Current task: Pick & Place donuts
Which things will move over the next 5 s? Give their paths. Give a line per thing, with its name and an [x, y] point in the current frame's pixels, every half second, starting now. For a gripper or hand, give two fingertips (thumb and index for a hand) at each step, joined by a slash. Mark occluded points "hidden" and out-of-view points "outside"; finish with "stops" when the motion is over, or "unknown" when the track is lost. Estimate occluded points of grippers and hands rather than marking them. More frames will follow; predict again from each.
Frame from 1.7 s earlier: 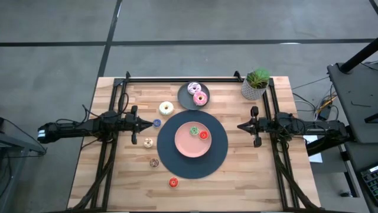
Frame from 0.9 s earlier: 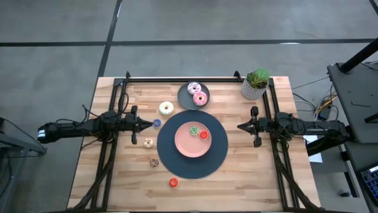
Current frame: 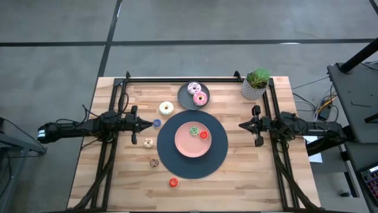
robot's left gripper: [153, 125]/[153, 125] [153, 125]/[153, 125] [153, 124]/[153, 124] [149, 117]/[149, 117] [125, 102]/[125, 102] [116, 88]/[116, 88] [134, 81]/[134, 81] [141, 80]/[141, 80] [150, 80]/[150, 80] [150, 74]/[152, 79] [152, 76]/[155, 84]

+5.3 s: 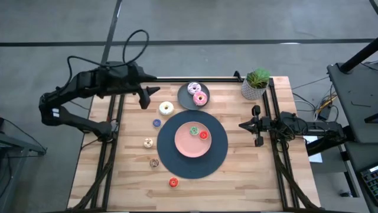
robot's left gripper: [154, 77]/[158, 85] [161, 87]/[163, 96] [162, 94]/[164, 102] [165, 96]/[166, 104] [167, 97]/[167, 105] [167, 97]/[168, 104] [166, 102]/[168, 109] [166, 105]/[168, 112] [166, 108]/[167, 114] stops

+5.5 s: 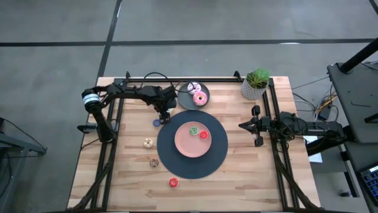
white donut: [167, 108] [167, 108] [167, 108] [169, 105] [174, 101] [179, 99] [183, 97] [186, 97] stops
robot's left gripper: [168, 109]/[169, 116] [167, 109]/[168, 114] [168, 110]/[168, 113] [171, 106]/[171, 109] [175, 100]/[176, 104] [177, 98]/[178, 102] [181, 97]/[182, 101] [188, 96]/[189, 100] [187, 98]/[188, 102] stops

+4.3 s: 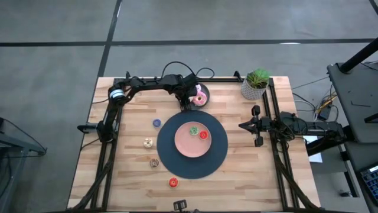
robot's left gripper: [187, 98]/[188, 102] [187, 97]/[188, 103] [187, 94]/[188, 100] [188, 87]/[189, 93] [182, 88]/[184, 95] [171, 100]/[172, 107] [154, 108]/[155, 115] [148, 114]/[148, 121] [148, 116]/[148, 123] [152, 117]/[152, 124] [157, 116]/[157, 123]

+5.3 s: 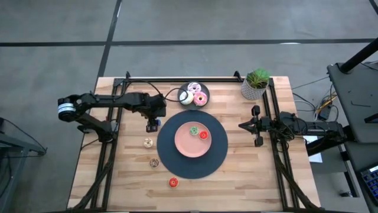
teal plate of donuts: hidden hidden [5, 48] [38, 28] [71, 7] hidden hidden hidden hidden hidden hidden
human hand: outside outside [5, 54]/[17, 54] [37, 33]/[49, 35] [68, 11]/[81, 15] outside outside outside outside outside outside

